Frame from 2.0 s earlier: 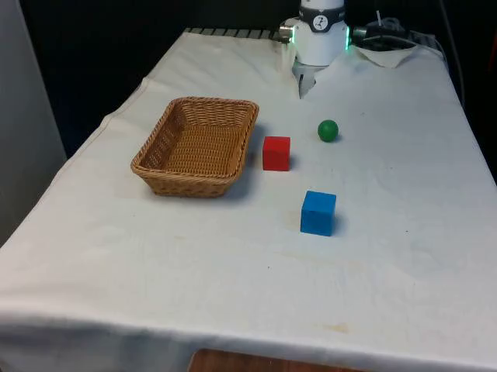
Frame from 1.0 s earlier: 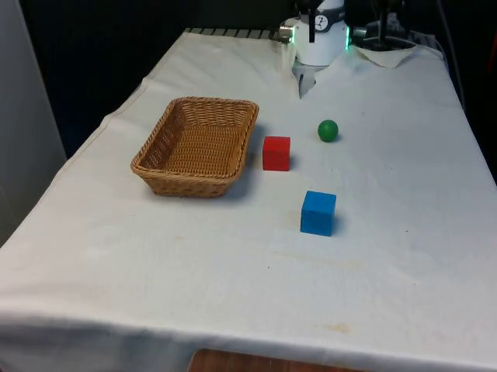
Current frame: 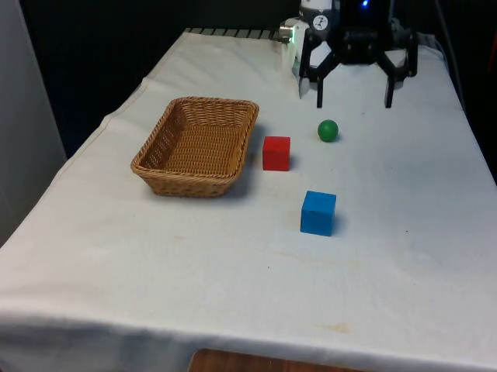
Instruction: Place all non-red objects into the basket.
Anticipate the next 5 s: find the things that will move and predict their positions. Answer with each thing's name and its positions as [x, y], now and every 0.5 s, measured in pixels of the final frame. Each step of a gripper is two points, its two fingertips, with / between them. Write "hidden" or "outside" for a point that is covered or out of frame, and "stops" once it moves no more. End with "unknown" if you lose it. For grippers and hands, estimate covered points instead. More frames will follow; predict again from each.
blue cube: [318, 213] [318, 213] [318, 213] [318, 213] [318, 213] [320, 213] [323, 214] [328, 214] [327, 208] [309, 189] [284, 163]
black two-finger gripper: [319, 107]/[388, 107] [287, 131]/[353, 133] [282, 156]/[346, 159] [280, 177]/[343, 180] [289, 193]/[350, 194] [300, 203]/[357, 204] [304, 212]/[353, 213] [311, 219]/[347, 220] [308, 212]/[345, 212] [290, 195]/[328, 195] [266, 167]/[302, 169]

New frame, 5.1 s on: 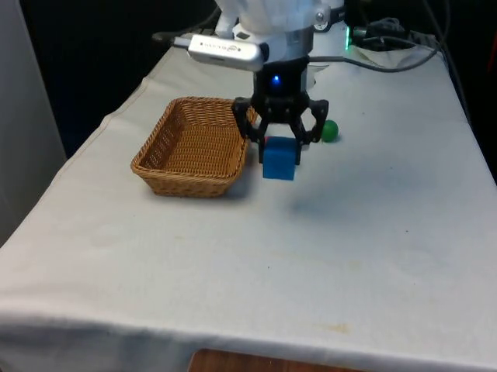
blue cube: [280, 158] [265, 128] [238, 115] [219, 127] [215, 145] [210, 162] stops
black two-finger gripper: [261, 162]/[297, 164] [247, 133]/[283, 133] [221, 119]/[255, 121] [201, 129]/[236, 131] [193, 142]/[231, 145] [186, 156]/[225, 158] [179, 152]/[229, 153] [172, 124]/[222, 126] [174, 91]/[226, 90] [186, 60]/[240, 57] [197, 34]/[252, 29]

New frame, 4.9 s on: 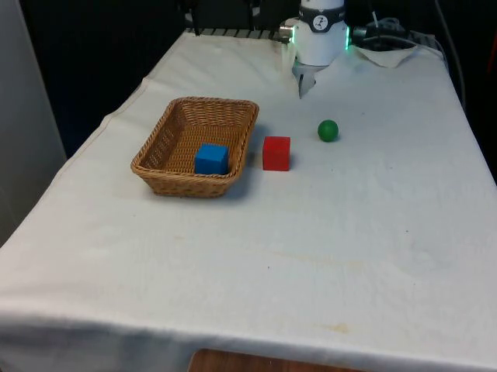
black two-finger gripper: [197, 34]/[252, 29] outside outside outside outside outside [305, 43]/[356, 41] [307, 68]/[356, 65] [310, 89]/[358, 86] [312, 107]/[360, 105] [308, 126]/[354, 126]

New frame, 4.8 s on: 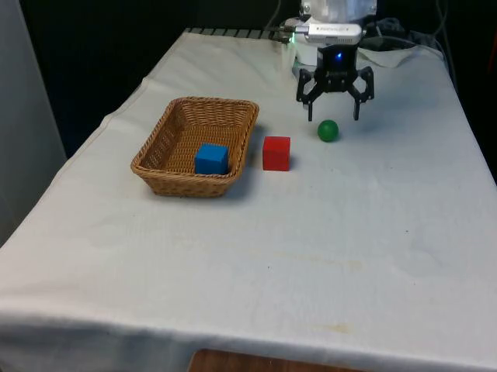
green ball: [328, 131] [328, 131] [328, 131] [327, 121] [327, 112] [319, 100] [292, 95] [265, 92] [239, 98] [226, 110] [222, 120]
black two-finger gripper: [310, 120]/[356, 119] [304, 138]/[349, 139] [311, 138]/[343, 139] [312, 129]/[342, 129] [313, 120]/[341, 120] [306, 110]/[333, 109] [279, 106]/[306, 105] [251, 103]/[279, 102] [226, 108]/[252, 109] [213, 119]/[239, 120] [206, 126]/[234, 128]

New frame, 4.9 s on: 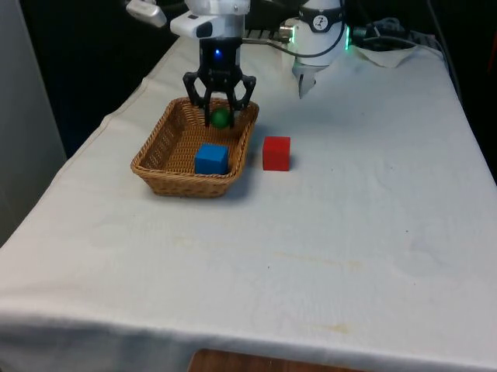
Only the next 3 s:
green ball: [221, 118] [227, 129] [230, 134] stops
black two-finger gripper: [207, 126]/[232, 127] [198, 128]/[239, 130] [195, 121]/[242, 124] [194, 109]/[243, 112] [209, 96]/[260, 98] [221, 88]/[274, 89] [237, 81]/[290, 80]

